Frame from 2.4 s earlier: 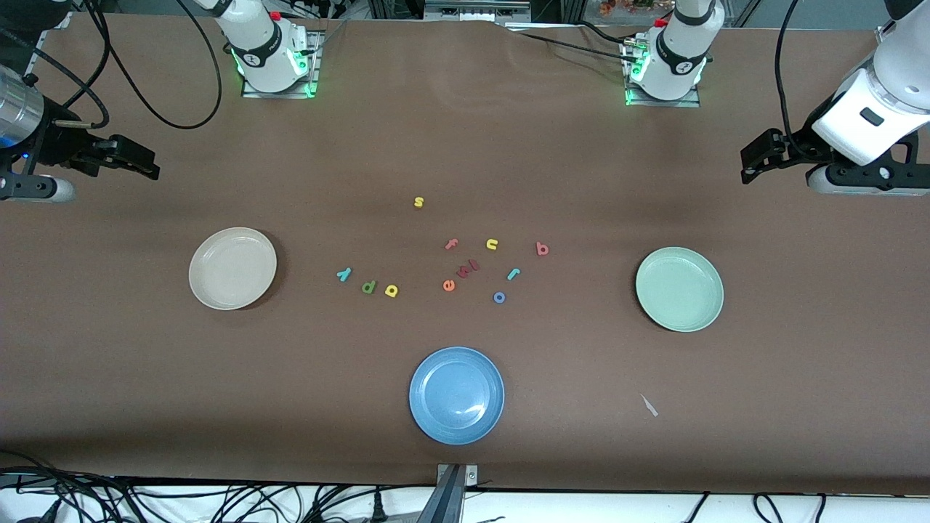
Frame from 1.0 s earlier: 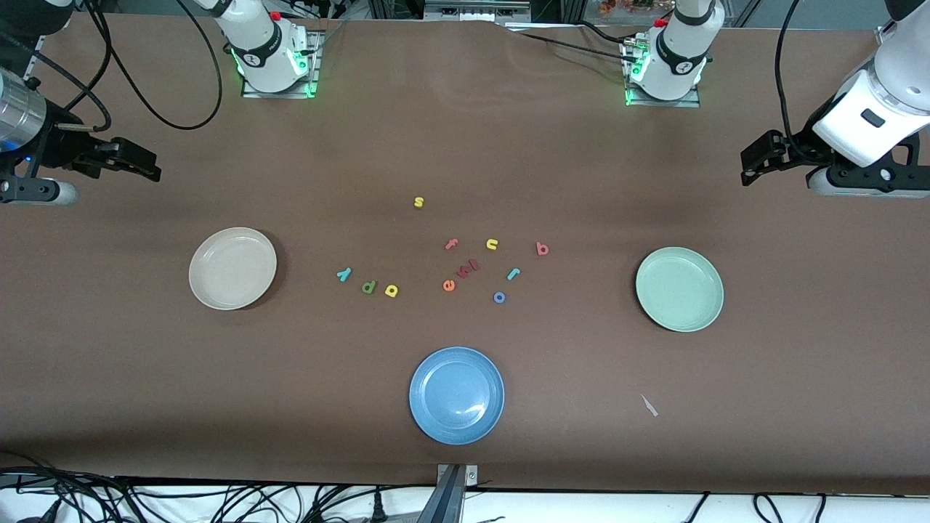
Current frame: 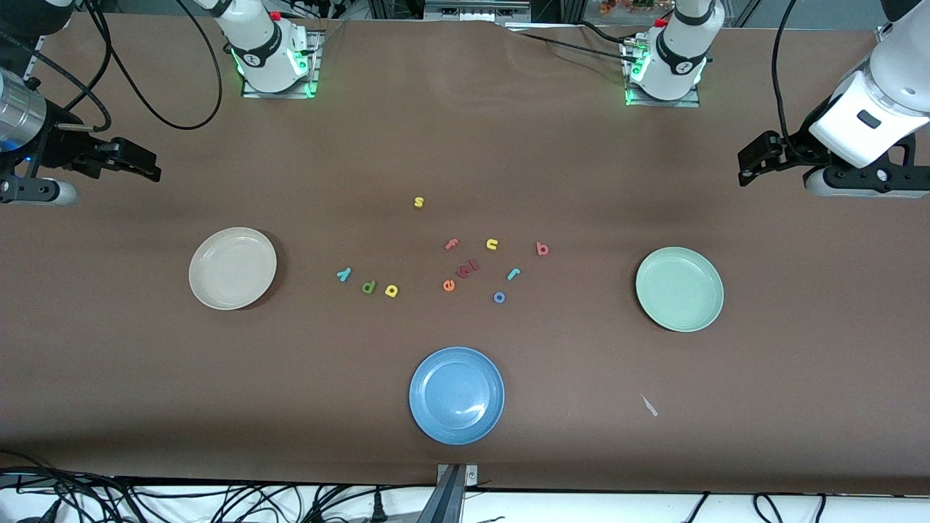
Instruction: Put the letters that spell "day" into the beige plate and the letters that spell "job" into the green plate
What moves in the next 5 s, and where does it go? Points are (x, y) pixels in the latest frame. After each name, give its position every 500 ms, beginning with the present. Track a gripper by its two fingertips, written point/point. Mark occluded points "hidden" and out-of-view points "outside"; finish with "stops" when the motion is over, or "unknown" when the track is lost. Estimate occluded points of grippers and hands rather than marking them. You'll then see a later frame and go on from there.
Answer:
robot's left gripper: (740, 181)/(800, 182) (701, 200)/(756, 204) (654, 221)/(706, 226) (588, 244)/(635, 241) (530, 271)/(570, 266) (528, 267)/(565, 262) (525, 249)/(562, 246) (528, 248)/(555, 246) (534, 249)/(547, 248) (543, 245)/(553, 244) (609, 261)/(620, 261)
robot's right gripper: (103, 174)/(157, 176) (105, 176)/(160, 179) (149, 203)/(199, 204) (245, 234)/(291, 242) (286, 254)/(322, 269) (322, 254)/(351, 277) (333, 256)/(357, 282) (330, 257)/(353, 283) (333, 261)/(350, 281) (338, 271)/(344, 278) (338, 271)/(344, 278)

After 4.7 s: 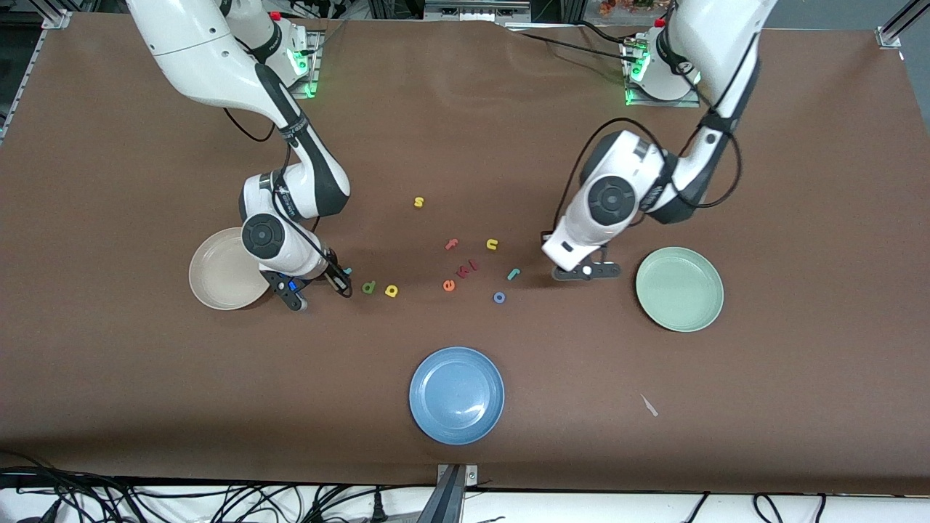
robot's left gripper: (561, 245)/(571, 244) (639, 271)/(650, 272) (675, 272)/(686, 273) (674, 274)/(699, 273) (628, 271)/(668, 276) (566, 256)/(605, 268) (514, 255)/(550, 271) (505, 265)/(534, 282) (503, 269)/(526, 284) (504, 270)/(514, 277) (526, 276)/(529, 278)
robot's right gripper: (338, 271)/(344, 278) (338, 273)/(344, 280) (321, 273)/(329, 279) (260, 271)/(270, 274) (212, 264)/(224, 266) (223, 264)/(260, 274) (279, 265)/(316, 277) (326, 271)/(361, 285) (342, 273)/(376, 287) (349, 274)/(381, 287) (349, 278)/(375, 287)

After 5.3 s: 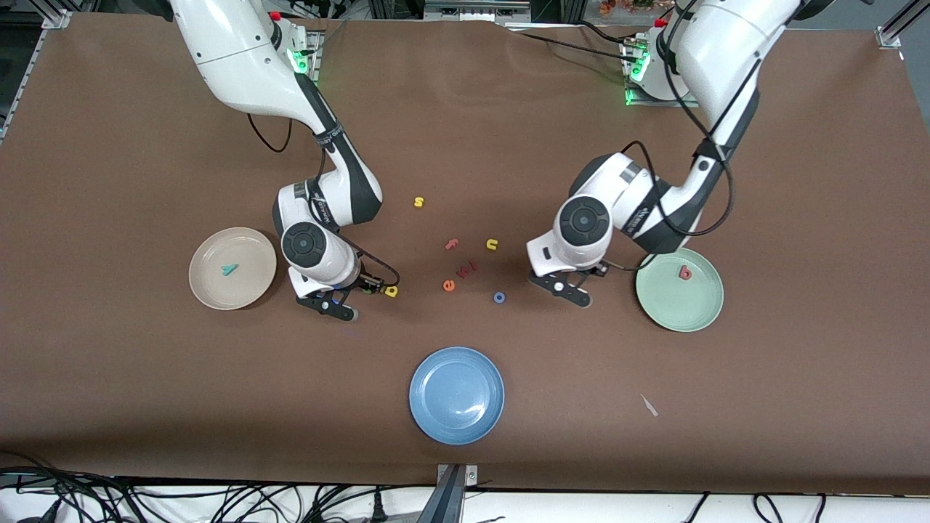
robot's left gripper: (575, 262)/(578, 264) (638, 258)/(642, 259) (666, 265)/(669, 265) (652, 271)/(655, 271) (644, 272)/(665, 274) (613, 269)/(653, 280) (558, 269)/(597, 286) (508, 286)/(543, 304) (498, 286)/(526, 301) (490, 290)/(517, 304) (490, 293)/(516, 306)
robot's right gripper: (351, 279)/(375, 288) (359, 283)/(371, 287) (359, 283)/(369, 287) (293, 279)/(304, 280) (254, 254)/(265, 255) (244, 252)/(275, 255) (300, 264)/(337, 272) (356, 276)/(392, 286) (368, 285)/(403, 294) (379, 287)/(406, 293) (385, 291)/(396, 293)

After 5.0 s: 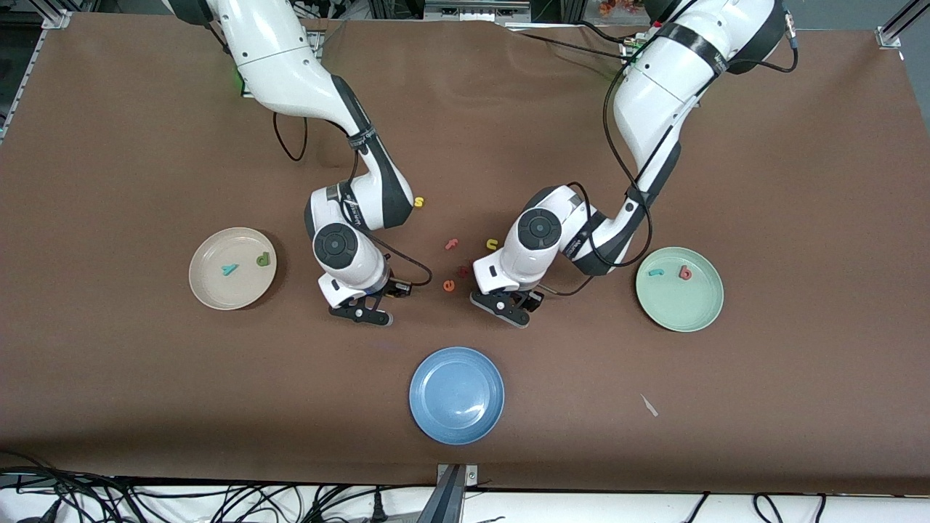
robot's left gripper: (490, 293)/(516, 306) (493, 297)/(508, 304) (505, 302)/(514, 306) (585, 302)/(595, 306) (662, 299)/(671, 305) (676, 300)/(685, 306) (668, 297)/(678, 304) (657, 288)/(688, 312) (669, 255)/(708, 280) (691, 225)/(740, 248) (743, 210)/(799, 225)
robot's right gripper: (385, 291)/(396, 293) (353, 287)/(364, 289) (278, 268)/(289, 270) (232, 256)/(243, 258) (225, 259)/(259, 266) (237, 255)/(279, 259) (249, 249)/(292, 252) (213, 245)/(260, 242) (117, 192)/(169, 195) (95, 165)/(150, 167) (88, 174)/(144, 175)

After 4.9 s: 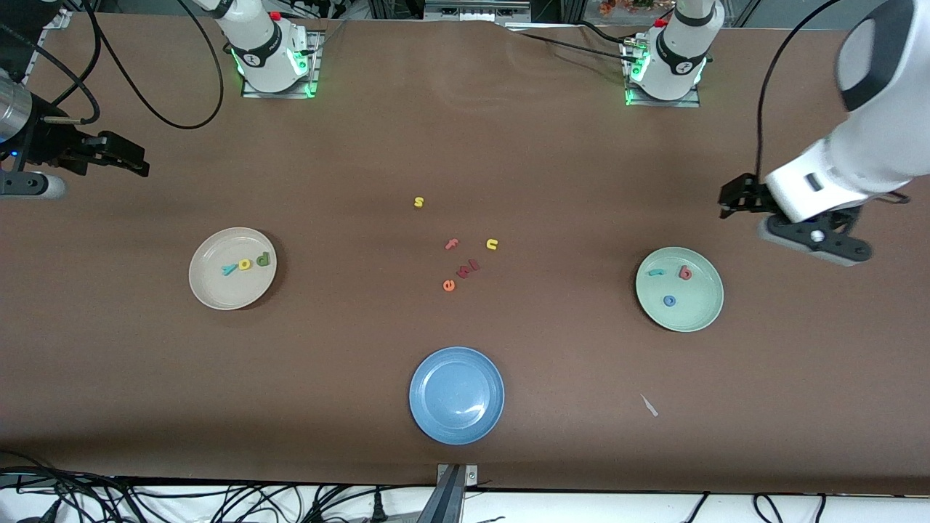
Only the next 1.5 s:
robot's left gripper: (722, 214)/(776, 231) (740, 204)/(798, 213) (745, 213)/(802, 219) unknown

